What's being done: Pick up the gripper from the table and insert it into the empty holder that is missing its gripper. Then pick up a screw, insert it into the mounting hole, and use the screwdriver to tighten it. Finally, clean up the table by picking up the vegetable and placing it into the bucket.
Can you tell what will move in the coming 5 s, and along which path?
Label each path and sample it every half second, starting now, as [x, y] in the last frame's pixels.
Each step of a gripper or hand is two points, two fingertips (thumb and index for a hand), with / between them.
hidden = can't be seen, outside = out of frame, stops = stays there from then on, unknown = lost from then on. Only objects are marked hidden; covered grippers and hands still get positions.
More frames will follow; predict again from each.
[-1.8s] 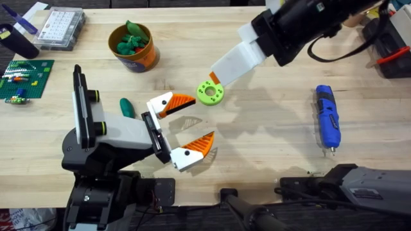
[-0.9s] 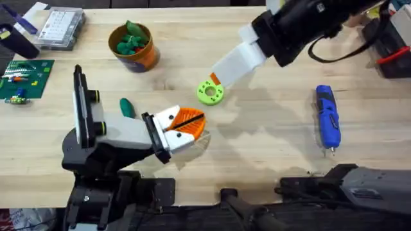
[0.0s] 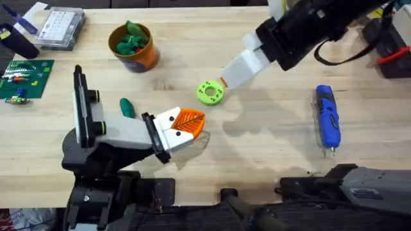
blue electric screwdriver: [328, 118] [328, 118] [328, 118] [328, 118] [328, 118] [328, 118] [328, 118] [328, 118] [328, 118] [327, 116] [325, 105]
robot's right gripper: [224, 83]/[251, 65] [249, 74]/[280, 58] [287, 79]/[319, 78] [301, 84]/[333, 85] [316, 93]/[348, 97] [311, 99]/[340, 102] [307, 105]/[336, 108] [307, 102]/[335, 103] [319, 101]/[325, 101] [322, 101]/[322, 101] [320, 84]/[320, 84]

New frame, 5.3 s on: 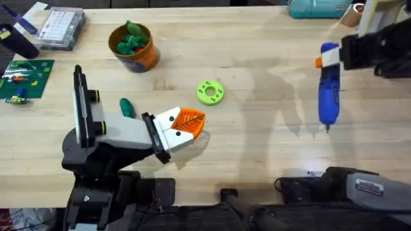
blue electric screwdriver: [329, 85] [347, 53] [354, 49] [341, 46] [325, 48] [324, 49] [324, 49] [323, 52] [314, 62] [301, 74] [285, 114]
human hand: outside outside outside outside outside outside outside outside outside [284, 76]/[310, 81] [268, 108]/[295, 112]
robot's right gripper: [322, 64]/[322, 64] [344, 25]/[344, 25] outside outside [321, 11]/[321, 11] stops

